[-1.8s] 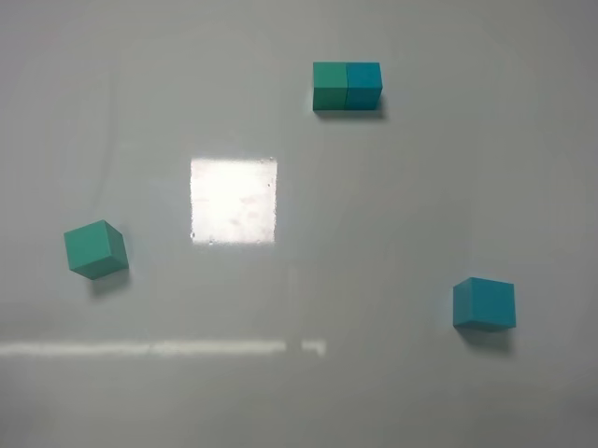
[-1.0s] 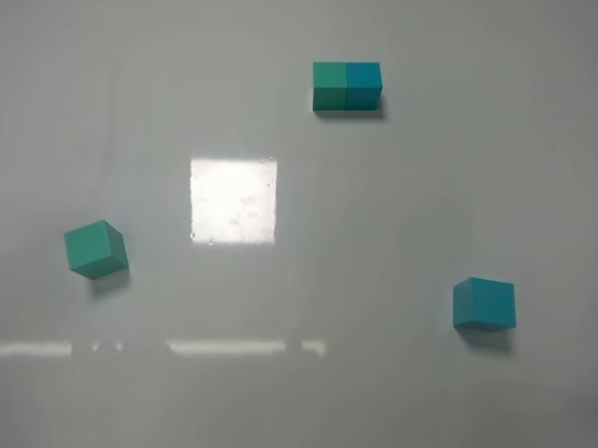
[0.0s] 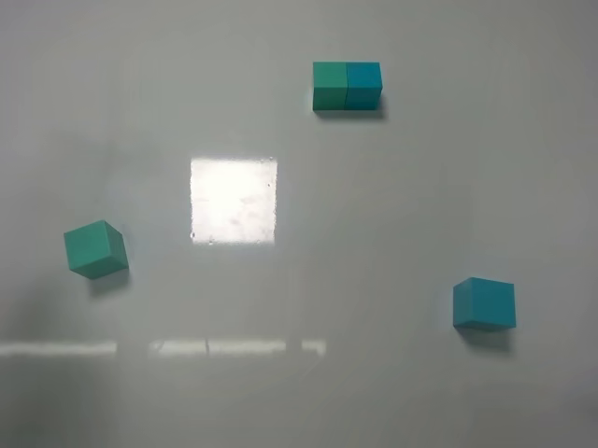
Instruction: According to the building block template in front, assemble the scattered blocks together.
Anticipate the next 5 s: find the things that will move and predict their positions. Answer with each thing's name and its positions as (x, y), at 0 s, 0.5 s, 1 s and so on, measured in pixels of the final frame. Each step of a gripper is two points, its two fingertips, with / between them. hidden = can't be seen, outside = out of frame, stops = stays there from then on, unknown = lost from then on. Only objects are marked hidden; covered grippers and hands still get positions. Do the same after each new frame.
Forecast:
green cube: (96, 249) (96, 249) (96, 249) (96, 249) (96, 249) (97, 249) (94, 251) (158, 171) (264, 166) (299, 193) (304, 197)
left gripper: outside (64, 208)/(50, 135) (64, 258)/(50, 186) (77, 269)/(59, 204) (92, 273)/(69, 216) (106, 269)/(85, 220) (110, 269)/(94, 225) (175, 192)/(159, 141) (275, 188)/(268, 143) (310, 204)/(304, 169) (317, 204)/(308, 173)

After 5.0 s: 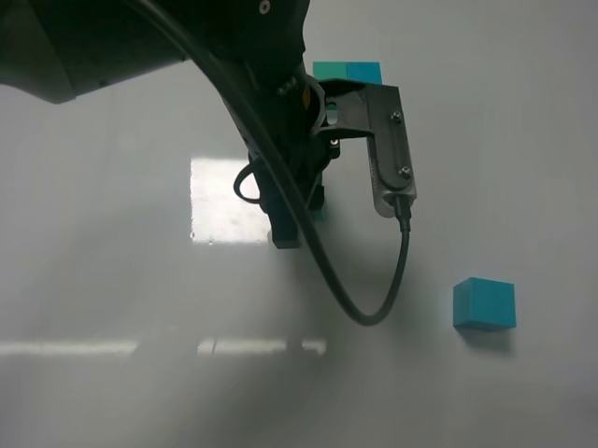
left gripper: (317, 204)/(308, 173) (312, 203)/(303, 173) (305, 222)/(300, 162) (285, 154)/(268, 107) outside outside outside outside outside outside outside

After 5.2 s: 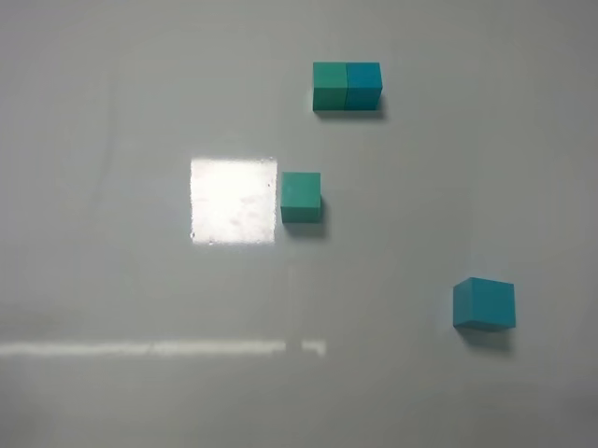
blue cube: (484, 304) (484, 304) (484, 304) (484, 304) (484, 304) (484, 304) (484, 304) (483, 305) (471, 283) (445, 237) (420, 191)
right gripper: outside outside (576, 315)/(594, 245) (540, 320)/(554, 246) (480, 328)/(487, 247) (477, 340)/(480, 261) (482, 339)/(486, 267) (481, 332)/(486, 275) (469, 306)/(473, 257) (446, 258)/(447, 210) (423, 211)/(421, 163)

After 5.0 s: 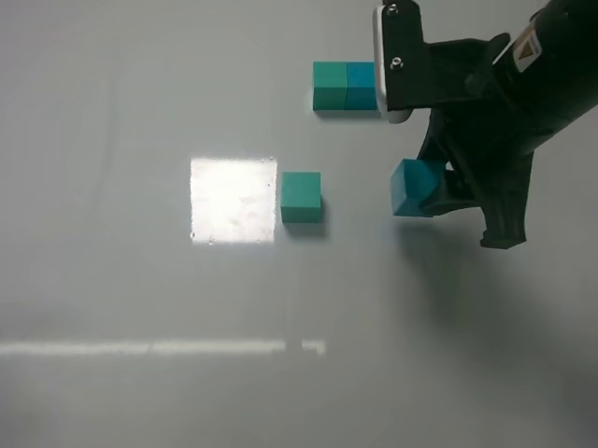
blue cube: (418, 188) (376, 184) (365, 182) (358, 183) (347, 188) (340, 194) (337, 200) (336, 202) (335, 204) (332, 211) (331, 212)
right gripper: (421, 207)/(419, 160) (376, 203)/(373, 157) (364, 200)/(362, 155) (358, 201)/(356, 157) (347, 205)/(345, 162) (341, 212)/(340, 169) (337, 218)/(336, 175) (331, 222)/(333, 173) (318, 221)/(325, 168) (304, 225)/(316, 172) (297, 228)/(311, 175)

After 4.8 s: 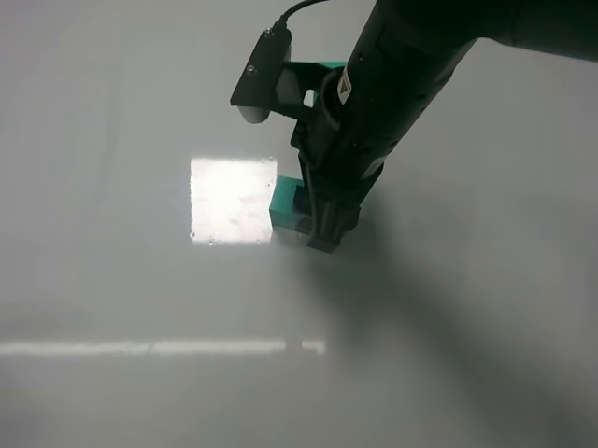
green cube: (292, 204) (292, 205) (292, 206) (306, 208) (325, 208) stops
blue cube: (332, 211) (330, 214) (329, 217) (345, 213) (365, 206) stops
right gripper: (299, 227)/(313, 173) (295, 229)/(310, 178) (294, 223)/(308, 183) (313, 222)/(320, 185) (335, 223)/(334, 184) (339, 227)/(335, 180) (355, 205)/(348, 150) (409, 108)/(393, 65) (584, 61)/(578, 11) outside outside

